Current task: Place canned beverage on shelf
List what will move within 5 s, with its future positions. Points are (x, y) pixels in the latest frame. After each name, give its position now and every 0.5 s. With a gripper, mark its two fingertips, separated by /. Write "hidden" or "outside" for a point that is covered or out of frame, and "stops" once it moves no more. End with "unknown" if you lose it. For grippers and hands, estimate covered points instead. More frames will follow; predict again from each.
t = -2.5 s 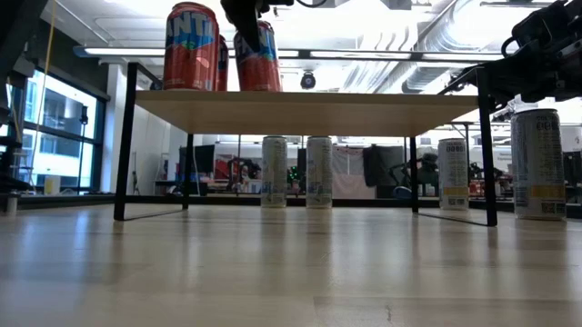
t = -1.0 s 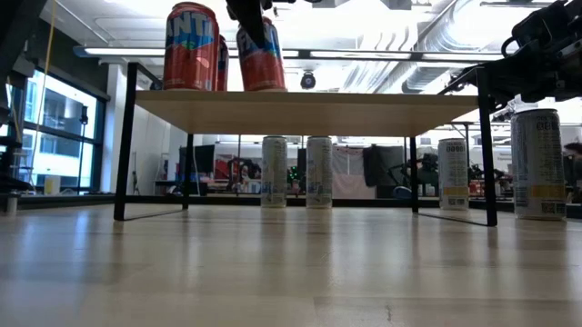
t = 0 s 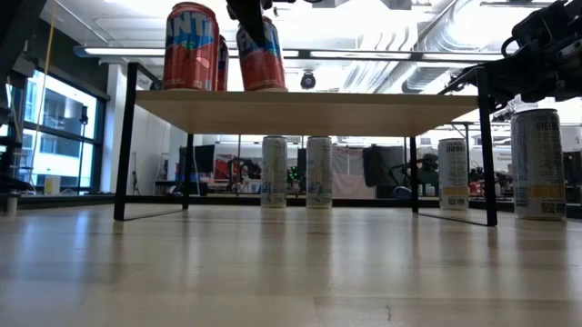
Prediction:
red Fanta can: (261, 55) (258, 59) (261, 62) (259, 63) (259, 64) (265, 65) (265, 66) (264, 65) stops
robot's left gripper: (270, 48)/(264, 30) (268, 51)/(261, 34) (271, 54)/(262, 42) (269, 54)/(259, 41) (271, 59)/(261, 47) (276, 62)/(266, 49) (277, 58)/(266, 43) (272, 56)/(260, 43) stops

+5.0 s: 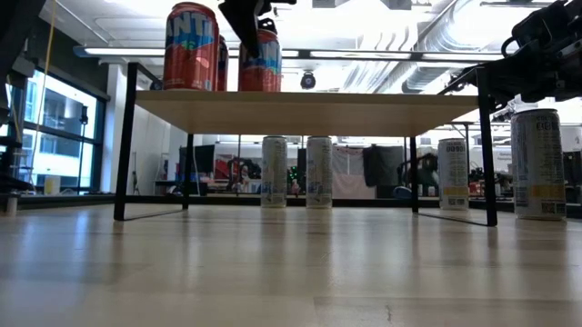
robot's left gripper: (268, 54)/(258, 41) (269, 55)/(258, 39) (266, 44)/(255, 29) (269, 23)/(259, 7) outside outside (317, 18)/(317, 18) (301, 36)/(301, 36) (293, 40)/(293, 40) (291, 38)/(291, 38) (295, 37)/(295, 37)

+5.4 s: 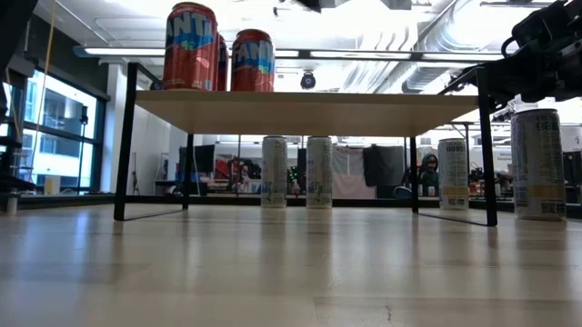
robot's right gripper: (461, 75)/(461, 75) (461, 75)/(461, 75) (461, 75)/(461, 75) (461, 75)/(461, 75) (460, 49)/(460, 50) outside outside outside outside outside outside

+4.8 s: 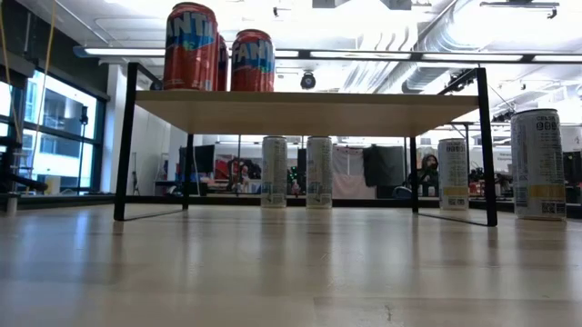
red Fanta can: hidden hidden hidden hidden hidden hidden hidden (427, 94) (381, 131) (374, 144) (381, 144)
robot's right gripper: outside outside outside outside outside outside outside (444, 97)/(395, 117) (402, 146)/(328, 143) (415, 147)/(322, 147) (449, 69)/(351, 93)

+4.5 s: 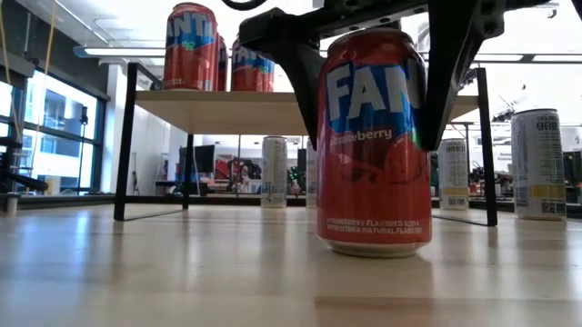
red Fanta can: (374, 144) (381, 144) (387, 144) (393, 144) (393, 144) (393, 144) (394, 144) (386, 118) (339, 23) (318, 33) (319, 33)
robot's right gripper: (415, 147)/(322, 147) (449, 69)/(351, 93) (473, 18)/(403, 62) outside/(415, 52) (360, 47)/(382, 95) (374, 74)/(382, 117) (396, 124)/(386, 150) (398, 93)/(386, 122) outside/(344, 26) (326, 21)/(324, 43) (327, 23)/(323, 47)

